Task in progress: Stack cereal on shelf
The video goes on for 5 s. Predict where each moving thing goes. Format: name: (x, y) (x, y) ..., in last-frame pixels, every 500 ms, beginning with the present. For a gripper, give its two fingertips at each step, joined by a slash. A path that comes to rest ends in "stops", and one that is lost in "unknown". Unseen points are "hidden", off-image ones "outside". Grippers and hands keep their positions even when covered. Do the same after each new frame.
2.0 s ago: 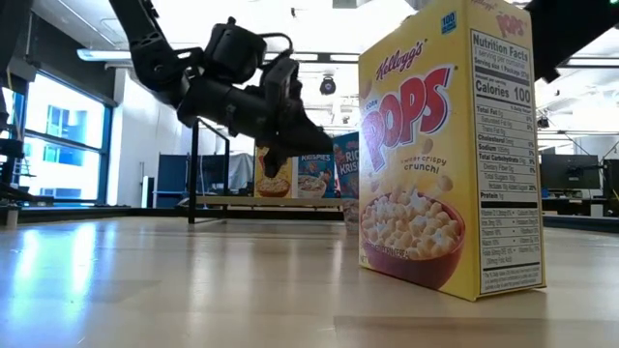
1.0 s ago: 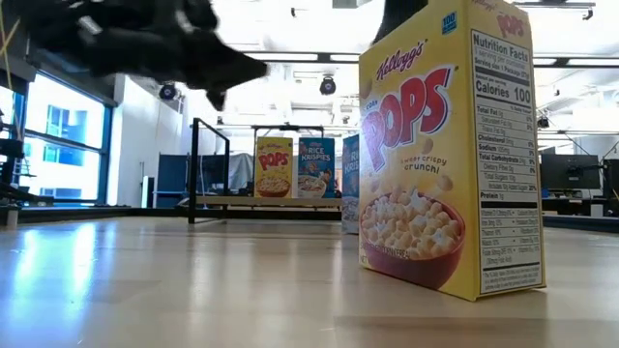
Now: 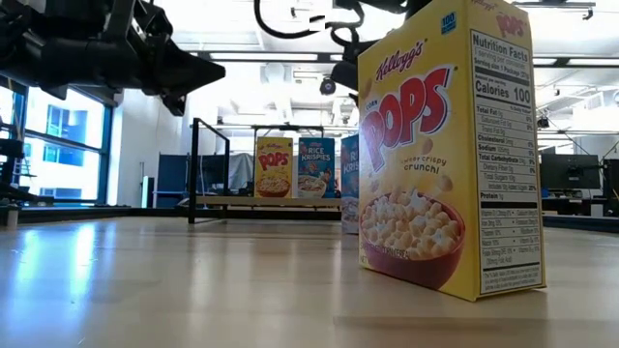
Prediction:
blue Rice Krispies box: (370, 183) (339, 148) (316, 128) (313, 145) (313, 155) (313, 163) stops
robot's left gripper: (225, 71)/(225, 71) (224, 74)/(224, 74) (225, 74)/(225, 74) (225, 74)/(225, 74) (225, 74)/(225, 74) (224, 80)/(224, 80) (224, 76)/(224, 76) (224, 81)/(224, 81) (223, 90)/(223, 90) (227, 74)/(227, 74) (224, 70)/(224, 70)
robot's right gripper: (360, 182)/(380, 182) (323, 121)/(331, 122) (315, 126)/(317, 127) (311, 152)/(312, 151) (311, 159)/(313, 156) (300, 126)/(305, 119) (312, 92)/(314, 90) (316, 71)/(316, 72) (340, 86)/(340, 87) (340, 82)/(340, 83) (341, 80)/(341, 80)

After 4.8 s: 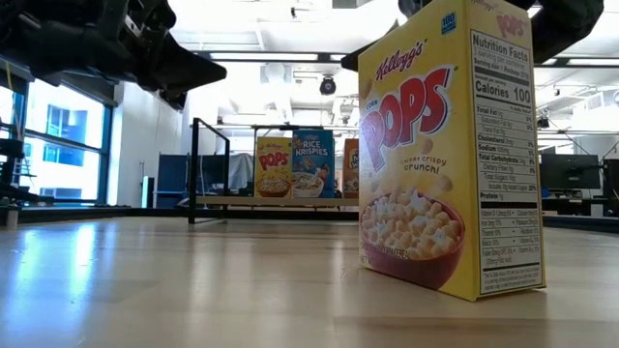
yellow Corn Pops box: (452, 149) (452, 149) (452, 149) (452, 149) (452, 149) (452, 149) (453, 149) (454, 150) (437, 150) (339, 122) (253, 153)
robot's left gripper: (226, 72)/(226, 72) (223, 69)/(223, 69) (223, 69)/(223, 69) (223, 69)/(223, 69) (218, 67)/(218, 67) (213, 78)/(213, 78) (211, 76)/(211, 76) (208, 73)/(208, 73) (205, 70)/(205, 70) (205, 45)/(205, 45) (191, 38)/(191, 38)
robot's right gripper: (341, 81)/(340, 82) (341, 80)/(341, 80) (341, 79)/(341, 80) (341, 79)/(341, 80) (342, 79)/(342, 79) (351, 56)/(352, 58) outside/(423, 52) (403, 75)/(468, 108) (412, 139)/(463, 155) (348, 114)/(376, 122) (245, 153)/(251, 150)

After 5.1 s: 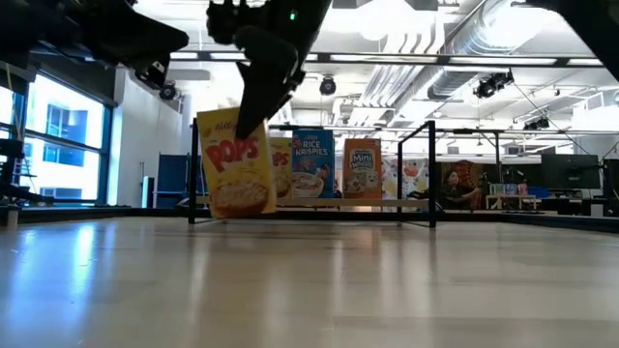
yellow Corn Pops box: (237, 162) (233, 175) (229, 183) (227, 183) (227, 183) (227, 183) (229, 182) (229, 183) (264, 137) (264, 156) (266, 159)
robot's left gripper: (186, 37)/(186, 37) (180, 68)/(180, 68) (181, 79)/(180, 77) (185, 53)/(182, 48) (203, 69)/(203, 68) (226, 113)/(215, 105) (241, 153)/(231, 150) (237, 163)/(227, 160) (265, 120)/(260, 119) (265, 141)/(262, 141) (266, 140)/(263, 142)
robot's right gripper: (241, 156)/(247, 153) (237, 160)/(241, 161) (232, 181)/(239, 181) (243, 117)/(250, 121) (287, 83)/(287, 84) (310, 103)/(310, 104) (328, 65)/(328, 65) stops

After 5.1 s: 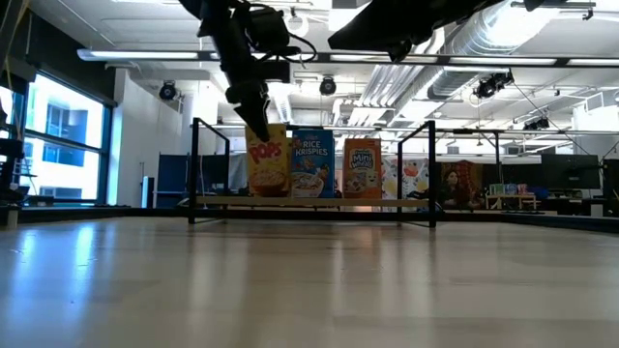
robot's left gripper: (267, 139)/(266, 141) (266, 140)/(264, 142) (268, 140)/(266, 140) (270, 132)/(266, 135) (267, 88)/(262, 87) (252, 95)/(252, 95) (235, 97)/(235, 97) (102, 42)/(101, 41) outside outside outside
robot's right gripper: (328, 66)/(328, 66) (328, 66)/(328, 66) (328, 66)/(328, 66) (328, 65)/(328, 65) (328, 70)/(328, 70) (316, 61)/(316, 61) (306, 86)/(306, 86) (341, 115)/(341, 115) (337, 124)/(337, 124) (337, 130)/(337, 130) (338, 134)/(338, 134)

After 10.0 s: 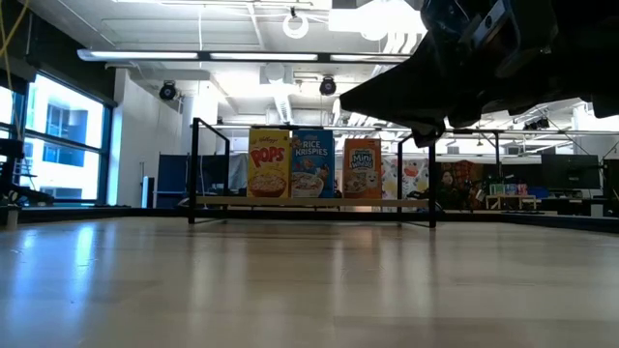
orange Mini Wheats box: hidden hidden hidden hidden hidden hidden hidden (8, 104) (113, 100) (244, 94) (349, 90)
robot's left gripper: outside outside outside outside outside outside outside outside outside (7, 52)/(1, 48) (152, 62)/(152, 62)
robot's right gripper: (338, 132)/(338, 132) (305, 112)/(305, 112) outside/(195, 24) outside outside outside outside outside outside/(131, 14) (305, 60)/(328, 57) (319, 101)/(328, 93)

